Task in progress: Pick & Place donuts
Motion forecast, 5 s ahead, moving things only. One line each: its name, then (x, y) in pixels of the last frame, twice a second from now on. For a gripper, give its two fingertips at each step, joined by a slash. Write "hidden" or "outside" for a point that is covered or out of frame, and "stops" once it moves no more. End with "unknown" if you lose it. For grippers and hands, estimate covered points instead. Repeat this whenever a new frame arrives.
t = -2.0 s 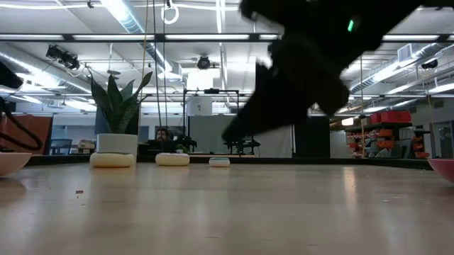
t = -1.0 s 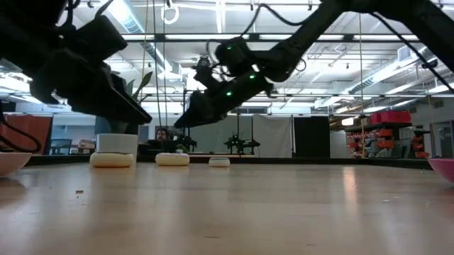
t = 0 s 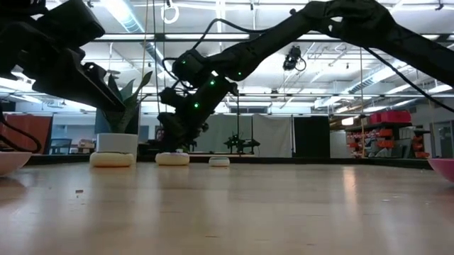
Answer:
large cream donut: (172, 159) (173, 159) (167, 150) (242, 122) (337, 89) (440, 131) (452, 122) hidden hidden hidden hidden
robot's left gripper: (124, 110)/(114, 109) (119, 107)/(107, 106) (111, 105)/(95, 102) (100, 103)/(80, 100) (108, 95)/(94, 94) (125, 86)/(118, 86) (126, 86)/(120, 86) (126, 86)/(120, 86) (127, 85)/(121, 85) (127, 85)/(121, 84) (138, 91)/(136, 94)
robot's right gripper: (160, 151)/(171, 148) (166, 160)/(172, 155) (166, 153)/(167, 152) (190, 113)/(190, 112) (326, 79)/(326, 79) outside outside outside outside (448, 32)/(419, 48) (285, 130)/(278, 130)

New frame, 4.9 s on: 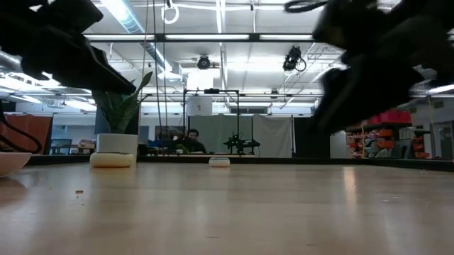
small blue-frosted donut: (219, 162) (219, 162) (220, 162) (220, 161) (219, 162) (219, 160) (212, 150) (206, 139) (204, 122) (205, 113) (205, 110)
robot's left gripper: (135, 89)/(131, 91) (148, 99)/(152, 105) (150, 105)/(154, 110) (150, 105)/(155, 109) (151, 106)/(155, 110) (151, 106)/(155, 111) (151, 106)/(155, 110) (152, 112)/(156, 112) (183, 122)/(188, 100) (193, 126)/(198, 100) (198, 110)/(199, 91)
robot's right gripper: (324, 134)/(310, 133) (230, 122)/(234, 121) (214, 151)/(227, 146) (220, 161)/(230, 151) (216, 160)/(221, 154) (220, 163)/(222, 160) (216, 157)/(216, 157) (211, 139)/(211, 139) (212, 115)/(212, 115) (215, 109)/(215, 109) (214, 107)/(214, 107)

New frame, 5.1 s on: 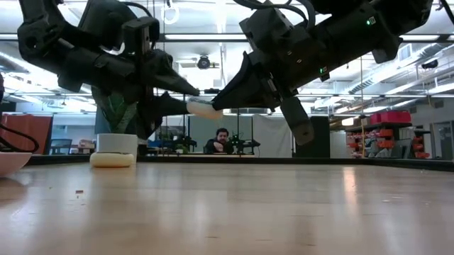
small blue-frosted donut: (205, 109) (204, 106) (204, 103) (182, 96) hidden hidden hidden hidden hidden hidden hidden
robot's left gripper: (198, 110)/(199, 94) (197, 113)/(198, 88) (199, 102)/(199, 94) (192, 89)/(192, 88) (13, 71)/(13, 70) outside outside outside (48, 70)/(36, 55) (100, 115)/(111, 116) (115, 136)/(127, 138)
robot's right gripper: (214, 107)/(214, 107) (212, 104)/(212, 104) (212, 104)/(212, 104) (224, 104)/(220, 90) (220, 102)/(214, 90) (211, 71)/(206, 63) (212, 66)/(208, 58) (212, 66)/(208, 58) (213, 69)/(209, 61) (219, 86)/(214, 78) (219, 86)/(214, 78)

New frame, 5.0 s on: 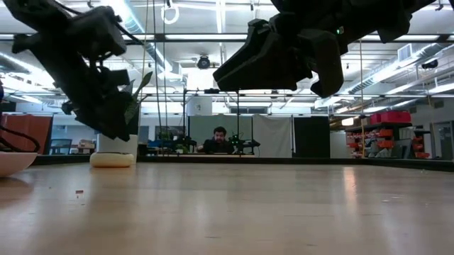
large cream donut: (112, 160) (137, 149) (169, 137) (233, 122) (261, 111) (267, 107) (281, 97) (365, 82) (450, 85) hidden hidden
robot's left gripper: (115, 136)/(127, 138) (112, 159)/(121, 165) (174, 128)/(175, 128) (234, 127)/(232, 128) (266, 107)/(264, 107) (268, 105)/(266, 105) (269, 105)/(263, 107) (238, 124)/(233, 137) (238, 123)/(238, 134) stops
robot's right gripper: (219, 86)/(214, 78) (220, 88)/(215, 79) (256, 117)/(251, 109) (311, 110)/(305, 104) (313, 122)/(285, 93) (294, 126)/(271, 92) (293, 113)/(292, 110) (362, 52)/(360, 50) outside outside outside

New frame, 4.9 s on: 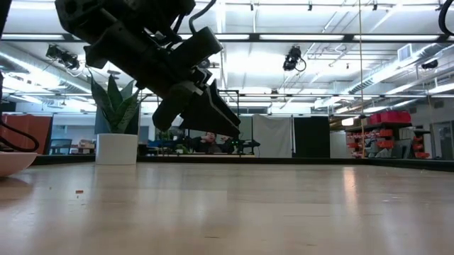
robot's left gripper: (239, 123)/(238, 134) (239, 123)/(238, 134) (232, 131)/(232, 141) (218, 86)/(218, 86) (169, 55)/(169, 54) (140, 54)/(140, 53) (133, 66)/(133, 65) (126, 50)/(126, 50) (122, 64)/(122, 64) (124, 71)/(124, 70) (118, 58)/(118, 58)
robot's right gripper: outside outside (385, 87)/(378, 89) (302, 59)/(302, 59) (338, 36)/(337, 37) (362, 40)/(362, 40) (365, 57)/(365, 57) (357, 57)/(357, 57) (355, 71)/(355, 71) (355, 74)/(355, 74) (352, 62)/(352, 63)

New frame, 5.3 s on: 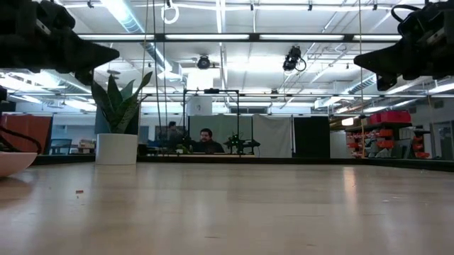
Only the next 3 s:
robot's left gripper: (117, 53)/(117, 53) (116, 62)/(116, 62) (116, 62)/(116, 61) (116, 58)/(116, 57) stops

